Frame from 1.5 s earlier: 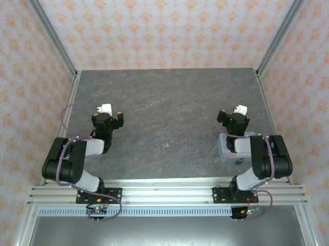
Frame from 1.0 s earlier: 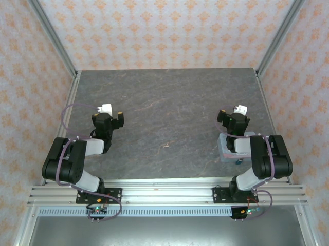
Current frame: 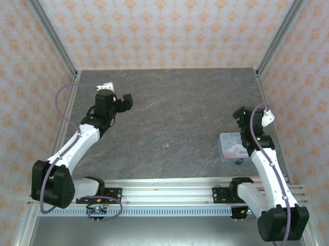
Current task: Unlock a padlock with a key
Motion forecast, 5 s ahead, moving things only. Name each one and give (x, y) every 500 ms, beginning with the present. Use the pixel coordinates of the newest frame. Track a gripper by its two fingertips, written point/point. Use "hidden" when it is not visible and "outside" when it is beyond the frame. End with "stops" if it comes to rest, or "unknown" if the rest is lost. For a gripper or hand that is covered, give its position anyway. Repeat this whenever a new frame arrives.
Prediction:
light blue cartoon tin box: (238, 147) (232, 144) (227, 140) (194, 131) (199, 129) (195, 126) (192, 125) (187, 122) (179, 118) (176, 117) (173, 116)
small teal padlock: (239, 161) (236, 157) (233, 153) (202, 142) (199, 142) (193, 140) (188, 137) (184, 135) (176, 130) (174, 129) (172, 128)
robot's left gripper: (112, 99)/(130, 97) (129, 102)/(147, 101) (130, 100)/(148, 99) (136, 104)/(153, 102) (146, 112)/(163, 109) (147, 111)/(164, 109) (149, 110)/(165, 107) (151, 112)/(168, 110) (152, 114)/(168, 111) (157, 108)/(172, 104) (159, 105)/(174, 101)
robot's right gripper: (238, 113)/(252, 125) (258, 136)/(271, 152) (240, 128)/(248, 141) (203, 114)/(212, 125) (202, 124)/(212, 133) (191, 123)/(202, 131) (204, 122)/(214, 131) (195, 124)/(202, 131) (183, 117)/(191, 124) (184, 109)/(194, 116) (179, 107)/(189, 113)

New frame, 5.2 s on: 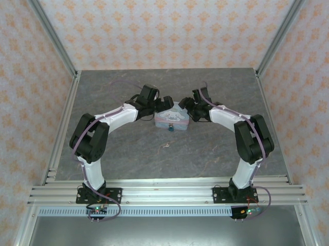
robot's left gripper: (158, 108)/(173, 104) (153, 113)/(168, 108) (152, 117)/(166, 112) (153, 122)/(167, 116) (153, 123)/(168, 117) (150, 115)/(165, 110) (153, 118)/(168, 113) (153, 120)/(168, 115) (140, 112)/(156, 106) (133, 112)/(149, 105) (130, 116)/(146, 109)
robot's right gripper: (177, 107)/(186, 113) (172, 108)/(181, 114) (171, 108)/(181, 114) (173, 111)/(183, 117) (174, 112)/(184, 119) (174, 110)/(184, 117) (173, 111)/(182, 117) (172, 112)/(184, 120) (194, 105)/(208, 114) (187, 115)/(198, 118) (169, 146)/(177, 143)

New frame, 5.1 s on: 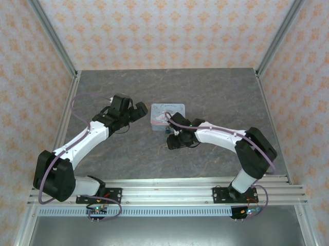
robot's left gripper: (130, 118)/(146, 110) (129, 118)/(145, 110) (129, 116)/(145, 108) (131, 116)/(146, 108) (138, 117)/(152, 108) (146, 120)/(160, 111) stops
robot's right gripper: (168, 148)/(176, 144) (165, 148)/(171, 144) (163, 147)/(167, 144) (172, 149)/(172, 149) (187, 151)/(188, 151) (183, 148)/(189, 150) (182, 146)/(190, 146) (179, 157)/(187, 156) (178, 157)/(186, 156) (173, 150)/(181, 148) (180, 153)/(188, 148)

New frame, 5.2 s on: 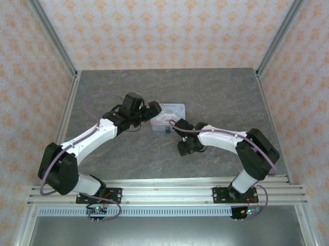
robot's left gripper: (146, 118)/(161, 110) (146, 118)/(161, 111) (146, 118)/(161, 111) (147, 118)/(161, 110) (147, 118)/(161, 110) (147, 118)/(162, 110) (147, 118)/(162, 110) (147, 118)/(162, 110) (149, 120)/(164, 112) (165, 120)/(170, 118) (173, 124)/(177, 123)
robot's right gripper: (181, 154)/(189, 149) (182, 156)/(190, 152) (179, 159)/(185, 156) (181, 156)/(188, 153) (182, 158)/(188, 154) (182, 157)/(188, 154) (183, 156)/(185, 155) (184, 155)/(184, 155) (183, 146)/(183, 146) (177, 139)/(177, 139) (174, 133)/(174, 133)

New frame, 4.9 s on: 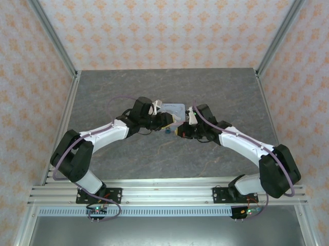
small silver keys on a ring: (174, 133) (173, 130) (174, 128) (175, 126) (176, 122) (177, 112) (176, 105) (175, 103) stops
robot's left gripper: (172, 124)/(176, 122) (175, 125)/(178, 123) (176, 125)/(177, 124) (177, 125)/(177, 125) (177, 119)/(177, 119) (177, 106)/(177, 106) (175, 98)/(175, 98) stops
robot's right gripper: (175, 133)/(175, 133) (173, 132)/(173, 132) (173, 132)/(173, 132) (173, 132)/(174, 132) (187, 121)/(193, 124) (184, 106)/(189, 111) (177, 100)/(179, 103) (174, 99)/(175, 102) (173, 100)/(174, 102) stops

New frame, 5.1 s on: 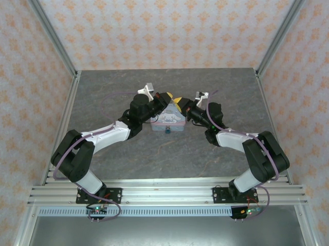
light blue cartoon tin box: (168, 117) (168, 117) (168, 117) (168, 117) (168, 117) (169, 116) (169, 116) (170, 115) (171, 114) (172, 113) (173, 112)
small silver keys on a ring: (173, 103) (173, 103) (178, 111) (181, 117) (181, 118) stops
robot's left gripper: (174, 96)/(174, 96) (172, 97)/(174, 96) (155, 112)/(167, 106) (157, 140)/(168, 141) (161, 139)/(171, 140) (167, 132)/(176, 134) (172, 131)/(180, 133) (167, 129)/(177, 130) (166, 127)/(176, 129) (174, 127)/(183, 128) (174, 126)/(181, 125)
robot's right gripper: (173, 102)/(173, 103) (172, 103)/(172, 103) (179, 111)/(179, 111) (181, 116)/(181, 116) (180, 117)/(180, 117) stops

